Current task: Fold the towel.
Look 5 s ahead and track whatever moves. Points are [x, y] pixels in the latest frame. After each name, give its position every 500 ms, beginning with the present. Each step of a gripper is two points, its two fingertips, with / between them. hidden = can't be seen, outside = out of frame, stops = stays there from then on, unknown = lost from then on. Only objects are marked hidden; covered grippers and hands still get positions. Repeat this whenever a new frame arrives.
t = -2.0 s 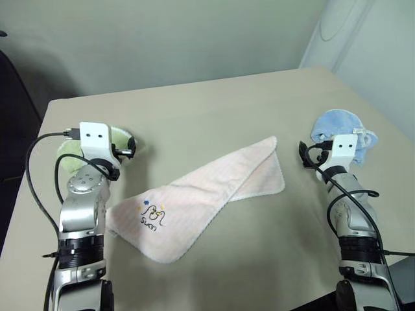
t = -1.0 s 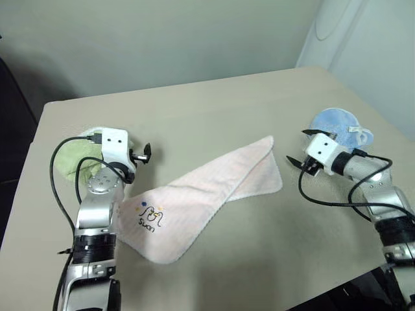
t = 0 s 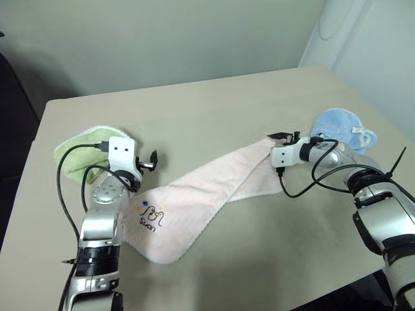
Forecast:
pink towel: [193, 200] [191, 201] [189, 202] [187, 200] [186, 199] [186, 201] [191, 199] [192, 199] [193, 198] [204, 185] [216, 170]
left gripper: [155, 150]/[119, 146] [144, 168]/[117, 151] [147, 262]/[157, 222] [150, 266]/[165, 230] [152, 266]/[167, 233] [156, 267]/[159, 257] [160, 281]/[169, 256] [170, 278]/[181, 249] [180, 261]/[183, 251] [186, 179]/[184, 176] [183, 149]/[181, 147]
right gripper: [271, 160]/[267, 135] [268, 148]/[266, 145] [267, 149]/[265, 146] [264, 144]/[264, 142] [264, 141]/[263, 137] [263, 141]/[263, 138] [264, 141]/[263, 139] [264, 142]/[263, 140] [263, 143]/[263, 140] [273, 133]/[272, 130] [292, 135]/[292, 132]

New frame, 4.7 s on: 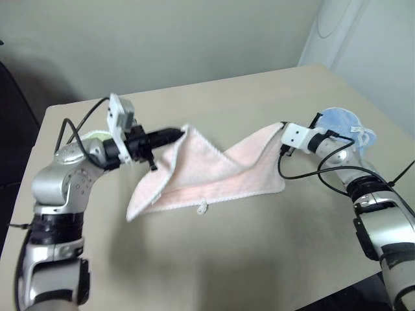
pink towel: [208, 170] [221, 169] [233, 168] [238, 166] [233, 161] [230, 158] stops
left gripper: [185, 133]/[182, 131] [182, 160]/[179, 158] [180, 188]/[177, 184] [178, 186]/[175, 183] [173, 161]/[170, 159] [168, 159]/[160, 157] [161, 152]/[139, 148] [160, 149]/[137, 143] [185, 166]/[166, 151] [191, 186]/[175, 168] [189, 198]/[173, 180]
right gripper: [281, 124]/[281, 122] [299, 142]/[299, 139] [316, 159]/[317, 155] [318, 153]/[319, 149] [300, 131]/[300, 128] [287, 131]/[290, 122] [296, 125]/[310, 111] [307, 130]/[318, 121] [308, 155]/[299, 138] [298, 154]/[294, 137] [301, 147]/[299, 138]

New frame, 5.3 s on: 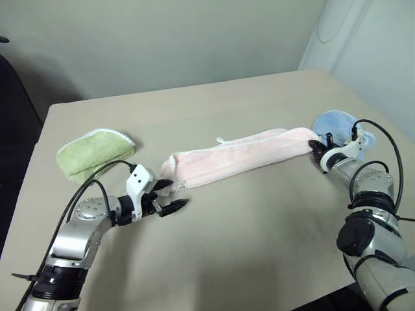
pink towel: [237, 159] [232, 156] [223, 160] [222, 160] [220, 161] [215, 161] [213, 162] [213, 163] [215, 162] [225, 157] [240, 148]
left gripper: [189, 200]/[174, 181] [189, 201]/[174, 183] [190, 196]/[174, 181] [189, 188]/[172, 177] [184, 178]/[167, 172] [184, 183]/[176, 180] [186, 184]/[183, 182] [179, 181]/[176, 181] [177, 177]/[174, 176] [192, 158]/[188, 157] [224, 134]/[221, 132]
right gripper: [309, 143]/[309, 141] [287, 123]/[286, 121] [260, 136]/[262, 132] [251, 139]/[256, 134] [244, 153]/[248, 150] [239, 153]/[241, 150] [237, 152]/[238, 150] [244, 155]/[245, 153] [250, 152]/[254, 150] [265, 134]/[278, 130] [288, 111]/[308, 111]

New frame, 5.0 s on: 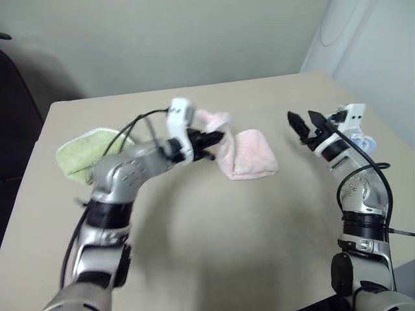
pink towel: [240, 148] [251, 152] [261, 156] [261, 157] [260, 157] [263, 157] [268, 157] [224, 140] [149, 111] [82, 130] [81, 132]
left gripper: [224, 134]/[221, 132] [247, 134]/[239, 130] [270, 135]/[256, 127] [256, 148]/[249, 144] [244, 144]/[241, 143] [243, 161]/[239, 159] [263, 162]/[260, 160] [221, 146]/[217, 144] [148, 115]/[144, 113] [81, 143]/[78, 141] [84, 147]/[80, 145]
right gripper: [288, 111]/[308, 111] [288, 117]/[307, 116] [288, 123]/[305, 121] [272, 143]/[280, 140] [264, 147]/[267, 145] [274, 126]/[277, 124] [272, 126]/[275, 124] [281, 120]/[284, 118] [295, 110]/[298, 108] [294, 109]/[298, 108] [280, 108]/[284, 106]

